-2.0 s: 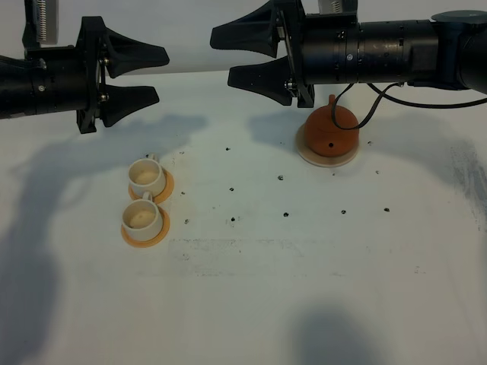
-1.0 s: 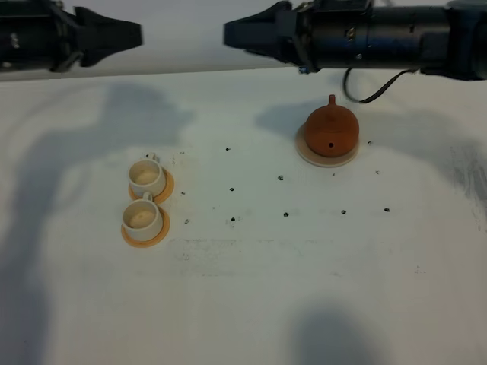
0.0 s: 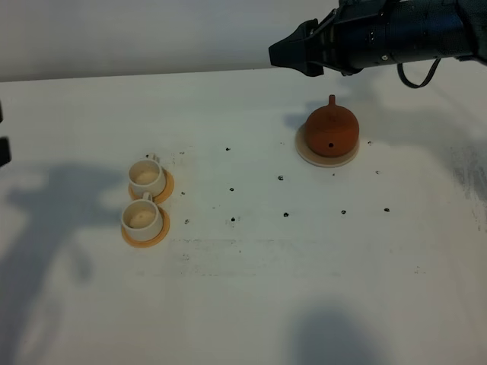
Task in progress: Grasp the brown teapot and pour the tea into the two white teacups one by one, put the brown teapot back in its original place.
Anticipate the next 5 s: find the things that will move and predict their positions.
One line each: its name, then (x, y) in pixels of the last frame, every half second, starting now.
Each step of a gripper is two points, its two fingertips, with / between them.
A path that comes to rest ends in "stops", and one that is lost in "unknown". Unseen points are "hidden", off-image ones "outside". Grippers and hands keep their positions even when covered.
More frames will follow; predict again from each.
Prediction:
right gripper: (270, 55)/(307, 70) (278, 33)/(313, 45) (224, 74)/(255, 82) (219, 86)/(247, 94) (217, 113)/(242, 120) (203, 97)/(229, 105) (215, 95)/(242, 103) (236, 91)/(263, 99) (257, 86)/(285, 95) (275, 69)/(301, 81) (281, 50)/(306, 67)

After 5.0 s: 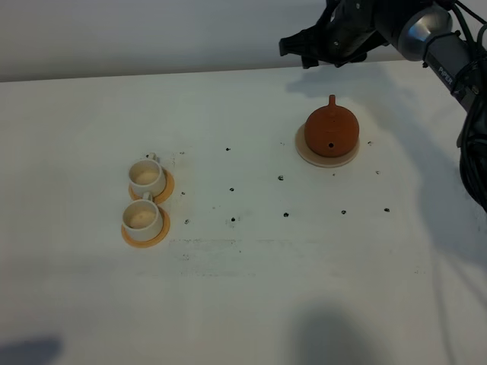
right gripper: (282, 49)/(307, 66) (288, 52)/(313, 69) (292, 59)/(316, 75) (292, 63)/(316, 80) (291, 57)/(315, 75) (290, 47)/(315, 61) (294, 59)/(319, 72) (298, 77)/(322, 92) (302, 86)/(327, 100) (308, 88)/(334, 100) (313, 88)/(340, 98)

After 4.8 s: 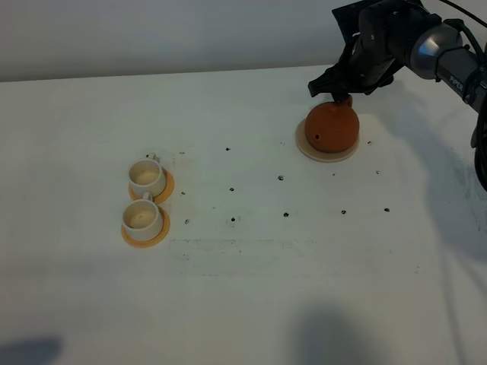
brown teapot: (333, 126) (333, 126) (333, 125) (333, 125) (334, 125) (336, 125) (337, 124) (340, 124) stops
round beige saucer: (327, 138) (327, 138) (327, 138) (328, 137) (329, 136) (331, 135) (333, 135) (335, 135) (339, 133) stops
right gripper: (311, 90)/(339, 100) (317, 86)/(344, 94) (318, 86)/(346, 93) (320, 89)/(349, 95) (324, 91)/(353, 97) (328, 94)/(357, 99) (331, 96)/(360, 101) (334, 99)/(364, 104) (339, 103)/(368, 110) (344, 96)/(373, 103) (346, 102)/(377, 110)

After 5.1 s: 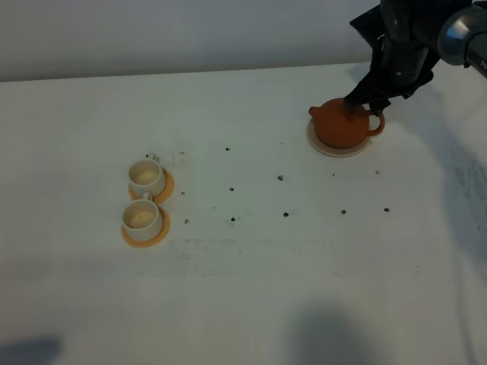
right gripper: (347, 105)/(377, 113) (356, 86)/(385, 94) (350, 93)/(377, 103) (354, 102)/(383, 116) (356, 108)/(385, 126) (357, 100)/(388, 117) (366, 57)/(396, 73) (384, 70)/(411, 84) (394, 121)/(411, 112) (402, 149)/(400, 122) (396, 134)/(395, 112)

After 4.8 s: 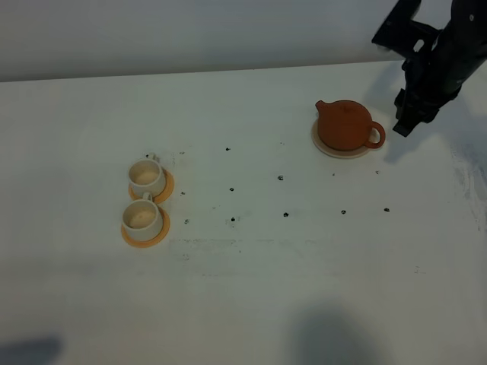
brown teapot: (347, 125) (347, 125) (347, 125) (347, 125) (347, 125) (347, 125) (347, 125) (346, 125) (344, 124) (328, 112) (292, 106)
right gripper: (400, 134)/(399, 111) (390, 134)/(390, 113) (380, 134)/(381, 114) (370, 135)/(372, 116) (369, 139)/(374, 121) (368, 140)/(375, 123) (367, 144)/(377, 128) (369, 146)/(376, 134) (367, 143)/(373, 133) (350, 130)/(357, 121) (312, 127)/(318, 118)

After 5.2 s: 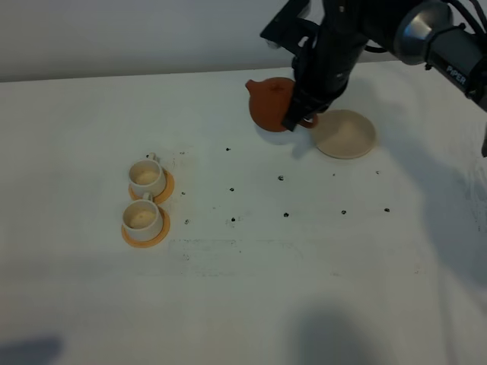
brown teapot: (278, 104) (240, 115) (211, 125) (203, 129) (198, 137) (203, 142) (201, 139) (203, 141) (206, 143) (189, 141) (187, 147)
right gripper: (297, 125)/(303, 117) (258, 138)/(263, 129) (229, 149)/(234, 141) (222, 154)/(227, 145) (217, 160)/(223, 152) (224, 166)/(229, 157) (224, 162)/(229, 154) (228, 162)/(232, 153) (234, 159)/(238, 152) (223, 150)/(225, 143) (223, 150)/(225, 143)

